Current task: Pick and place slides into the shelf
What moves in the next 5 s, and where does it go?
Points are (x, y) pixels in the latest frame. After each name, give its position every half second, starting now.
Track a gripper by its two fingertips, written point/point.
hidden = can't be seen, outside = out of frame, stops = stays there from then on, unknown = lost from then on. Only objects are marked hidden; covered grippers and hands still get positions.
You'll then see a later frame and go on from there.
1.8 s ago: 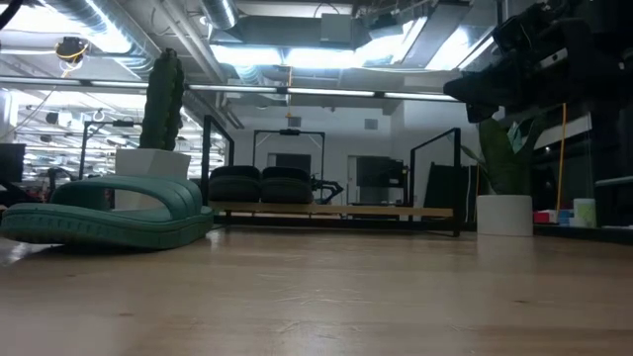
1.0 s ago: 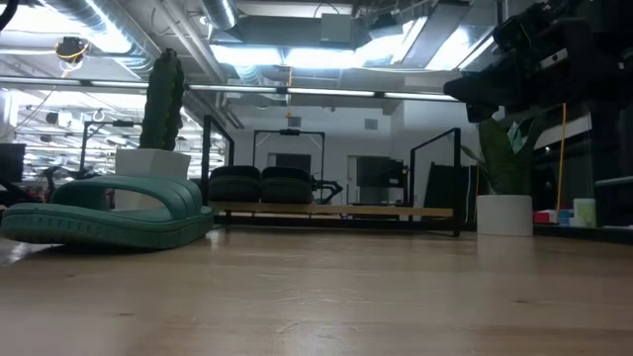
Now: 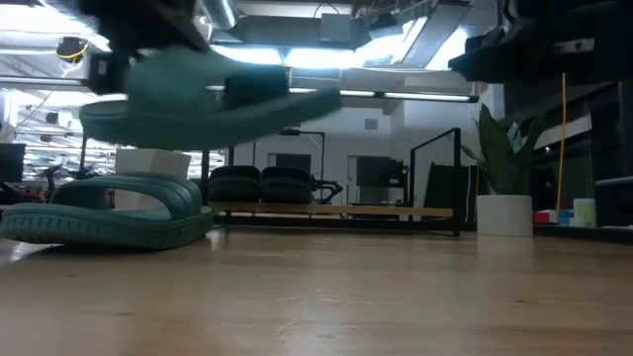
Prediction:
green slide sandal: (206, 104) (238, 132) (261, 106) (276, 95) (272, 90) (271, 85) (273, 83) (277, 83) (284, 89) (319, 120) (326, 126)
robot's left gripper: (203, 53)/(203, 53) (246, 91)/(246, 91) (269, 67)/(269, 67) (280, 58)/(280, 58) (281, 51)/(281, 51) (286, 42)/(286, 42) (287, 42)/(287, 42) (287, 44)/(287, 44) (285, 56)/(289, 43) (285, 53)/(288, 41) (279, 26)/(280, 21)
robot's right gripper: (452, 59)/(451, 59) (418, 79)/(417, 78) (361, 59)/(359, 56) (350, 64)/(339, 47) (333, 65)/(325, 46) (328, 74)/(321, 56) (329, 66)/(321, 48) (324, 54)/(322, 50) (323, 54)/(323, 54) (338, 78)/(338, 78) (343, 83)/(343, 83)

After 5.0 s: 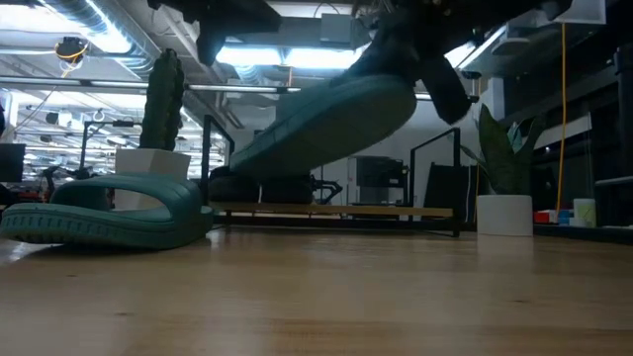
green slide sandal: (326, 126) (345, 98) (364, 99) (379, 114) (374, 122) (366, 131) (360, 153) (354, 174) (348, 183) stops
robot's left gripper: (279, 26)/(280, 21) (277, 13)/(277, 13) (260, 8)/(260, 8) (260, 15)/(260, 15) (268, 46)/(268, 46) stops
robot's right gripper: (343, 83)/(343, 83) (358, 39)/(358, 39) (377, 59)/(377, 58) (381, 86)/(381, 86) (376, 92)/(376, 92) (371, 107)/(371, 107) (359, 138)/(359, 138) (346, 153)/(346, 153) (338, 159)/(338, 159) stops

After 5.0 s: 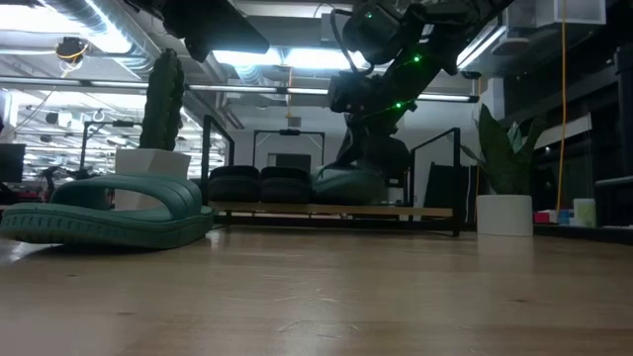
robot's left gripper: (267, 48)/(267, 48) (267, 48)/(267, 48) (267, 48)/(267, 48) (267, 48)/(267, 48) (256, 68)/(256, 68) (200, 71)/(200, 71) (150, 78)/(150, 78) (153, 115)/(151, 111) (139, 167)/(129, 159) (152, 173)/(145, 168) (138, 174)/(131, 164)
robot's right gripper: (337, 164)/(337, 164) (336, 167)/(336, 166) (333, 172)/(331, 167) (324, 148)/(320, 139) (332, 105)/(332, 104) (352, 89)/(352, 89) (338, 86)/(339, 86) (340, 89)/(340, 89) (339, 90)/(339, 89) (341, 95)/(341, 94) (344, 99)/(344, 99)

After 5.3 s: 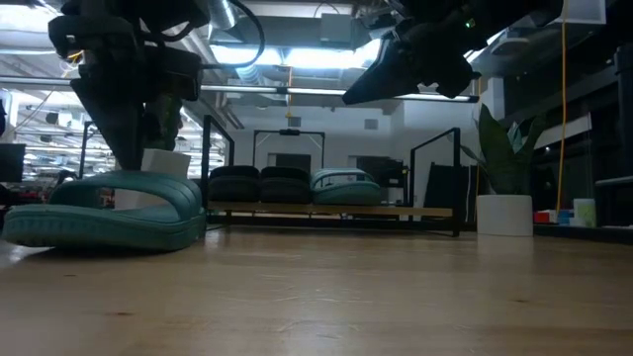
green slide sandal: (109, 215) (117, 213) (126, 212) (171, 188) (241, 148) (311, 108) (318, 98) (325, 89) (325, 87) (323, 88) (319, 89)
robot's left gripper: (136, 175)/(129, 165) (122, 192)/(115, 182) (126, 190)/(120, 181) (163, 169)/(163, 168) (247, 136)/(247, 136) (303, 72)/(303, 72) (316, 60)/(316, 60) (319, 48)/(319, 48) (320, 45)/(320, 45) stops
robot's right gripper: (345, 100)/(344, 100) (345, 101)/(345, 100) (344, 101)/(344, 100) (346, 103)/(345, 102) (365, 99)/(365, 98) (380, 67)/(379, 65) (378, 62)/(371, 52) (374, 64)/(367, 49) (363, 55)/(356, 41) (358, 62)/(353, 52) (360, 62)/(359, 60)

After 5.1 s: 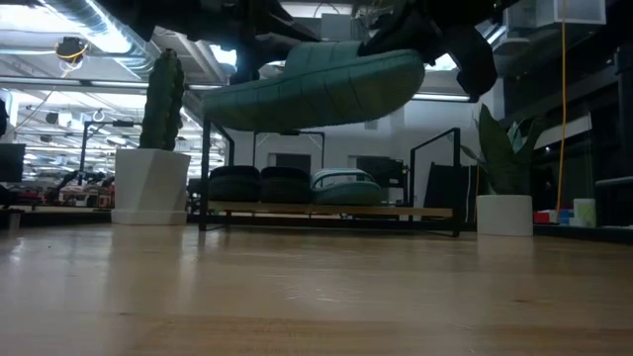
green slide sandal: (318, 89) (334, 103) (357, 85) (380, 83) (400, 93) (407, 111) (407, 134) (408, 154) (411, 164) (413, 172) (408, 186)
robot's left gripper: (318, 50)/(320, 40) (315, 70)/(319, 54) (323, 41)/(324, 37) outside outside outside outside outside stops
robot's right gripper: (360, 62)/(359, 61) (367, 67)/(367, 67) (386, 61)/(385, 60) (402, 46)/(402, 45) (407, 65)/(407, 64) (410, 82)/(410, 81) (415, 104)/(415, 104) (411, 126)/(411, 126) (416, 136)/(416, 136) (415, 147)/(415, 146) (407, 172)/(407, 172)

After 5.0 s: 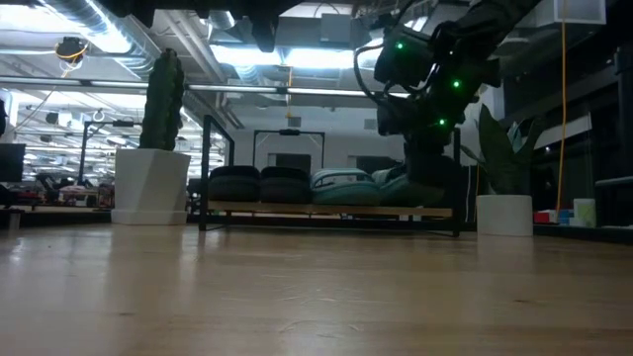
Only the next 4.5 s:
robot's left gripper: outside outside outside outside outside outside (254, 11)/(254, 11) (199, 29)/(199, 29) (185, 65)/(185, 65) (177, 79)/(177, 79)
robot's right gripper: (407, 172)/(407, 172) (399, 178)/(399, 178) (399, 181)/(398, 177) (397, 184)/(396, 173) (396, 144)/(396, 135) (420, 109)/(420, 108) (441, 98)/(440, 98) (453, 83)/(453, 83) (471, 47)/(471, 47) (495, 43)/(494, 43)

